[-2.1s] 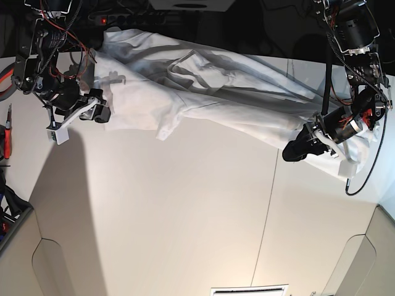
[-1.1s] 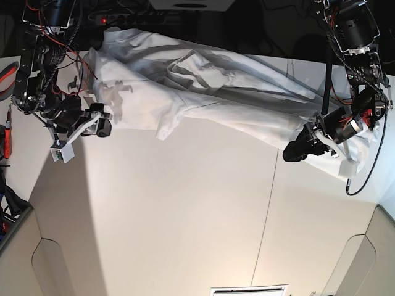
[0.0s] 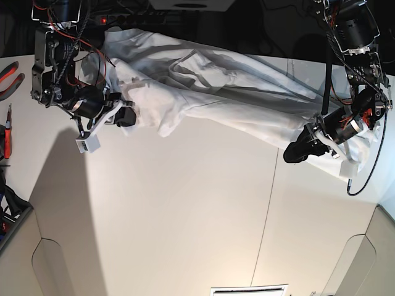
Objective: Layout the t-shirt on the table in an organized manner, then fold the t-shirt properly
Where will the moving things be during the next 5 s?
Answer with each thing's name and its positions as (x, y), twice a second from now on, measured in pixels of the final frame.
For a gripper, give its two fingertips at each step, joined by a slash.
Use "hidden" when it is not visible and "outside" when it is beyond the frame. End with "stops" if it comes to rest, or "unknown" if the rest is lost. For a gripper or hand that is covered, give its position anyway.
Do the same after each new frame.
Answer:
white t-shirt: (228, 100) (238, 98) (257, 93) (259, 93) (255, 92) (249, 91) (247, 90) (247, 90) (248, 90) (252, 93) (248, 104)
robot's right gripper: (131, 122)/(129, 122) (164, 118)/(162, 118) (215, 69)/(214, 70) (217, 62)/(205, 74) (220, 93)/(208, 108) (201, 114)/(187, 130) (131, 93)/(117, 102) (102, 52)/(86, 60) (105, 50)/(84, 57) (133, 66)/(131, 67) (127, 102)/(125, 103)

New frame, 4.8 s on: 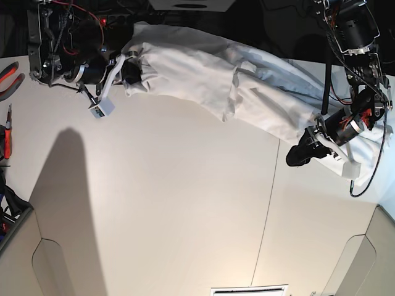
white t-shirt: (257, 96) (238, 114) (222, 122) (218, 122) (216, 121) (216, 121) (216, 122) (207, 124) (200, 125) stops
robot's left gripper: (294, 156)/(289, 157) (294, 157)/(289, 158) (301, 165)/(296, 166) (337, 173)/(330, 175) (340, 173)/(333, 175) (340, 173)/(333, 175) (343, 169)/(335, 171) (348, 166)/(340, 168) (356, 149)/(345, 153) (353, 125)/(343, 132) (369, 127)/(362, 139)
robot's right gripper: (134, 78)/(131, 79) (112, 126)/(110, 127) (95, 141)/(80, 144) (96, 170)/(77, 174) (155, 164)/(136, 170) (188, 136)/(170, 146) (182, 104)/(165, 115) (146, 101)/(129, 113) (133, 107)/(115, 117) (134, 107)/(116, 117) (136, 107)/(119, 117)

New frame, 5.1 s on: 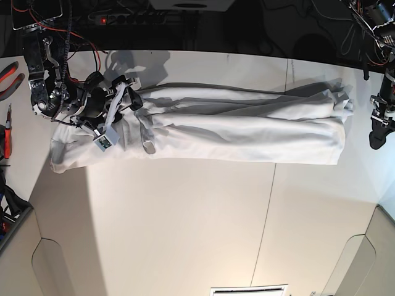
white t-shirt: (199, 126) (199, 126) (199, 126) (197, 127) (194, 129) (183, 134) (160, 134) (159, 134) stops
robot's left gripper: (377, 133)/(371, 145) (346, 132)/(335, 142) (333, 129)/(320, 137) (327, 129)/(315, 137) (316, 144)/(315, 145) (279, 161)/(278, 161) (197, 141)/(195, 141) (183, 137)/(181, 136) (181, 148)/(172, 142) (168, 155)/(160, 149) (176, 150)/(164, 139)

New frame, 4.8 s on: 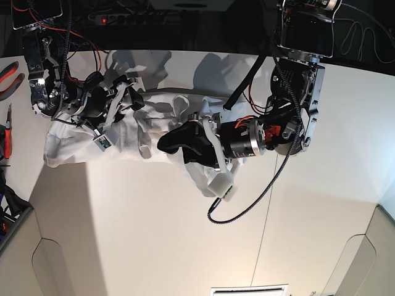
robot's left gripper: (175, 150)/(163, 140) (170, 146)/(157, 134) (146, 139)/(132, 121) (147, 147)/(134, 128) (142, 153)/(129, 133) (149, 158)/(135, 139) (153, 171)/(142, 156) (212, 139)/(211, 138) (193, 131)/(192, 130) (158, 143)/(157, 142) (165, 139)/(165, 139)
robot's right gripper: (138, 107)/(120, 117) (138, 107)/(120, 117) (138, 107)/(120, 117) (138, 107)/(120, 117) (138, 107)/(120, 117) (138, 107)/(120, 117) (138, 107)/(120, 117) (138, 107)/(120, 117) (138, 108)/(120, 117) (143, 115)/(126, 126) (135, 161)/(116, 173)

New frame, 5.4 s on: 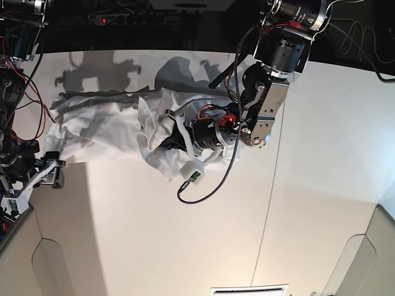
white t-shirt: (151, 131) (151, 131) (151, 131) (153, 132) (156, 133) (151, 134) (145, 137) (154, 141) (175, 140) (182, 139) (173, 138)
robot's left gripper: (163, 137)/(162, 137) (163, 140)/(162, 139) (163, 139)/(162, 139) (163, 140)/(162, 139) (154, 167)/(154, 166) (210, 152)/(209, 152) (220, 141)/(219, 140) (220, 130)/(220, 130) (211, 130)/(210, 130) (209, 135)/(208, 135) (223, 165)/(222, 165)
robot's right gripper: (59, 184)/(39, 183) (66, 144)/(48, 137) (61, 136)/(44, 128) (78, 137)/(70, 132) (77, 138)/(75, 137) (65, 145)/(63, 144) (67, 150)/(65, 148) (69, 179)/(67, 179) (186, 161)/(184, 163) (200, 145)/(197, 147) (186, 144)/(183, 146)

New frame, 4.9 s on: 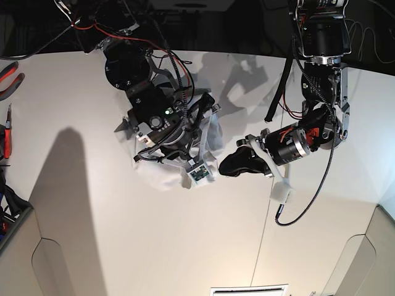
robot's left gripper: (223, 165)/(223, 165) (222, 166)/(222, 165) (248, 193)/(247, 193) (254, 192)/(253, 192) (264, 192)/(263, 192) (252, 203)/(251, 203) (160, 145)/(160, 144) (187, 168)/(187, 168) (185, 138)/(184, 138) (198, 136)/(197, 136) (204, 145)/(204, 144)
robot's right gripper: (184, 146)/(180, 148) (199, 133)/(185, 145) (213, 145)/(198, 158) (238, 127)/(224, 141) (233, 157)/(229, 161) (141, 193)/(141, 193) (141, 163)/(141, 163) (146, 181)/(146, 181) (168, 152)/(168, 152) (152, 139)/(151, 139) (143, 140)/(143, 140)

